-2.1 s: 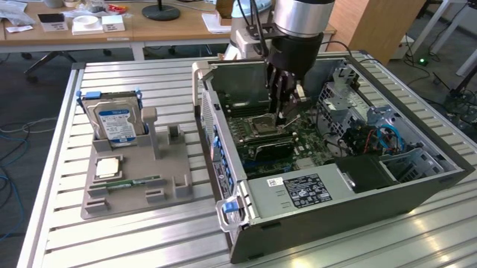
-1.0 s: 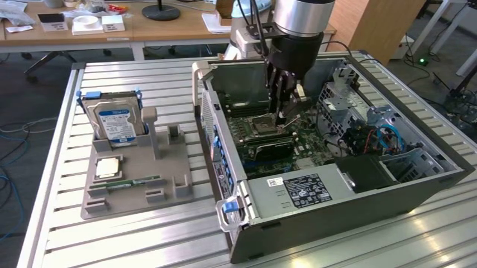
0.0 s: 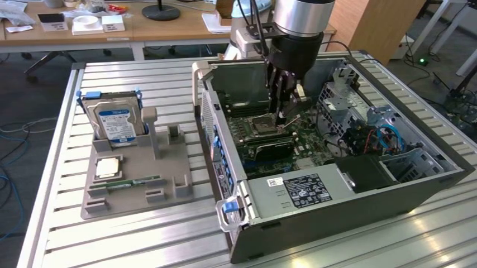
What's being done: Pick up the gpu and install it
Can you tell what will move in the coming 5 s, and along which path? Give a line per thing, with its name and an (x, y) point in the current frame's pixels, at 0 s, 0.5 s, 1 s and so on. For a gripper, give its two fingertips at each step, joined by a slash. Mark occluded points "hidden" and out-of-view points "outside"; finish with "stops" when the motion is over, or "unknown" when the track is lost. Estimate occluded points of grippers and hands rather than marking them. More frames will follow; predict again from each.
gripper: (272, 113)/(278, 124) (272, 113)/(278, 124) (273, 115)/(277, 123) (275, 118)/(275, 119) (275, 119)/(275, 119) (275, 119)/(275, 119) (274, 118)/(274, 118) (273, 119)/(273, 119) (272, 122)/(272, 122) stops

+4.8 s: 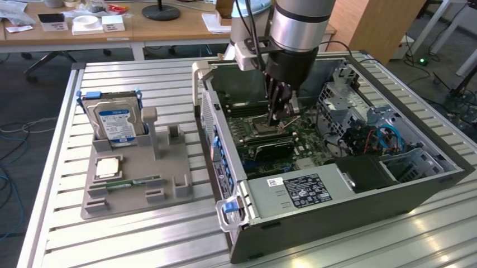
gripper: (272, 124)/(272, 124) (272, 124)/(272, 125) (271, 125)/(272, 125) (271, 125)/(272, 125) (271, 126)/(271, 126) (271, 126)/(271, 126) (271, 126)/(271, 126) (270, 129)/(270, 129) (269, 132)/(269, 132) (268, 134)/(268, 135) (268, 135)/(268, 136)

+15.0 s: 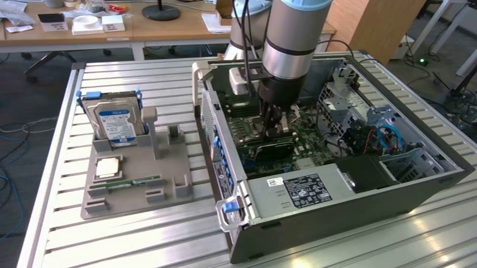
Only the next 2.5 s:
gripper: (266, 139)/(266, 139) (266, 136)/(267, 136) (268, 132)/(268, 132) (268, 130)/(268, 130) (270, 129)/(270, 130) (272, 127)/(272, 127)

